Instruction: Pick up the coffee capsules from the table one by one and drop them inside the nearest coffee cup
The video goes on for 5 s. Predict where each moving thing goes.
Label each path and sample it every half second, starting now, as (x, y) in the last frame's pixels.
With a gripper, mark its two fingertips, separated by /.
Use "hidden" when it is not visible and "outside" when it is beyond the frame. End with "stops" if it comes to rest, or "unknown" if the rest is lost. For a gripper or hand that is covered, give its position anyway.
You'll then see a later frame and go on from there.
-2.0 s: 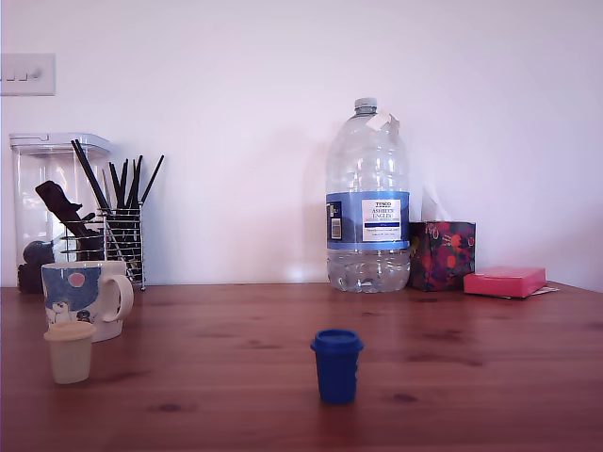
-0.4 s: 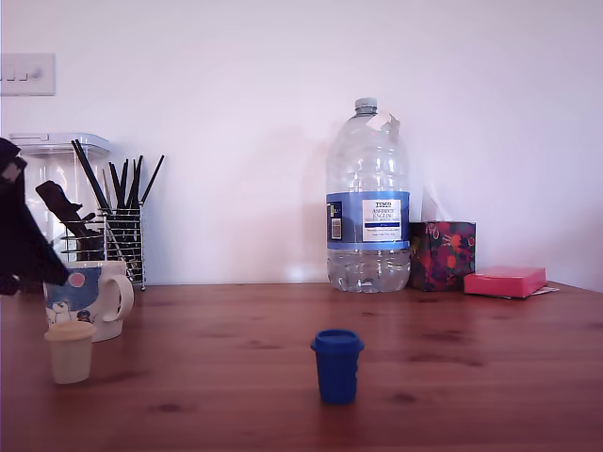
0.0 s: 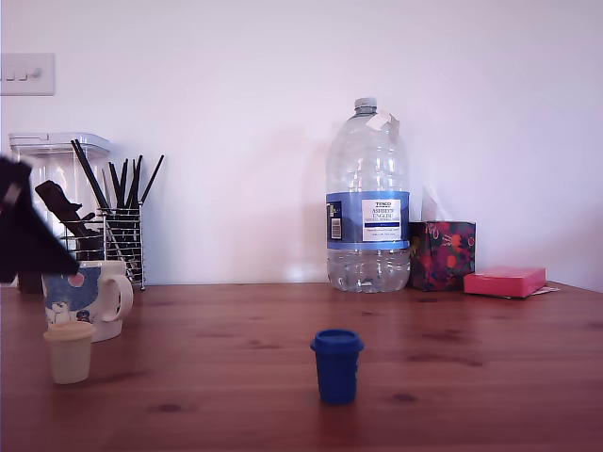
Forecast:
beige cup-shaped coffee capsule: (71, 352) (71, 352) (71, 352) (71, 352) (71, 352) (81, 345) (135, 271) (141, 213) (112, 223) (80, 234) hidden
black robot gripper: (76, 269)/(61, 266) (88, 303)/(72, 294) (100, 336)/(83, 323) (98, 348)/(84, 335) (95, 359)/(85, 347) (104, 360)/(95, 347) (160, 286)/(149, 278) (156, 232)/(149, 225) (125, 241)/(125, 236) (90, 252)/(99, 248) (57, 253)/(99, 253)

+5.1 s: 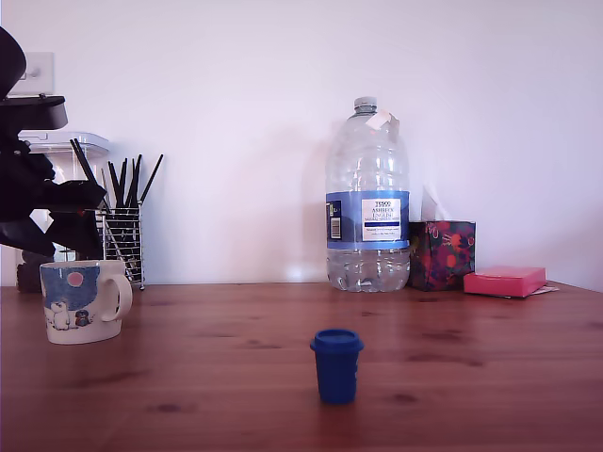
black robot gripper: (51, 252)/(100, 254) (98, 249)/(122, 248) (156, 244)/(150, 240) (214, 239)/(178, 232) (205, 275)/(172, 265) (219, 294)/(185, 281) (242, 305)/(205, 290) (275, 321)/(242, 303) (328, 347)/(301, 326) (362, 363)/(335, 339) (377, 375)/(350, 350)

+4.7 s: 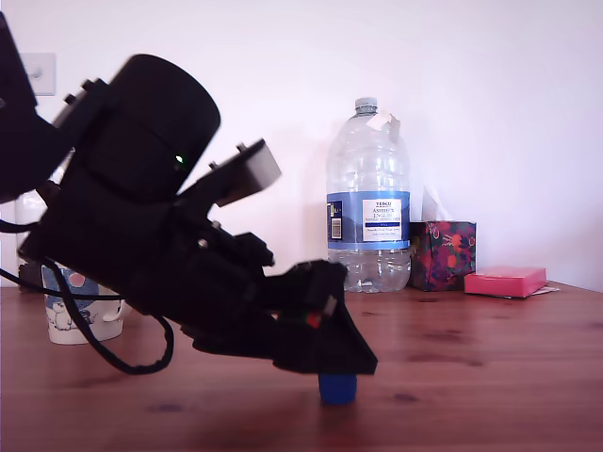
blue cup-shaped coffee capsule: (337, 366) (337, 366) (335, 363) (333, 360) (330, 334) (326, 252) (249, 159) (105, 168) (90, 177) (76, 187) (88, 223)
black robot gripper: (374, 367)/(347, 343) (380, 380)/(352, 355) (372, 379)/(351, 358) (364, 378)/(350, 361) (358, 353)/(348, 340) (353, 269)/(344, 261) (272, 174)/(265, 170) (124, 182)/(120, 177) (109, 191)/(107, 186) (94, 200)/(94, 194) (102, 236)/(104, 231)

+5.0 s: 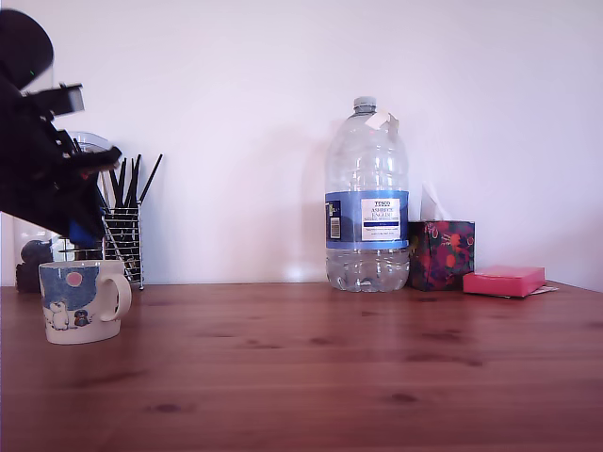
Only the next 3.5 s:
blue cup-shaped coffee capsule: (88, 223) (90, 235) (93, 248) hidden hidden hidden hidden hidden
black robot gripper: (102, 236)/(104, 231) (103, 244)/(106, 239) (105, 252)/(108, 248) (100, 249)/(104, 243) (98, 228)/(102, 222) (92, 151)/(90, 148) (16, 146)/(12, 143) outside

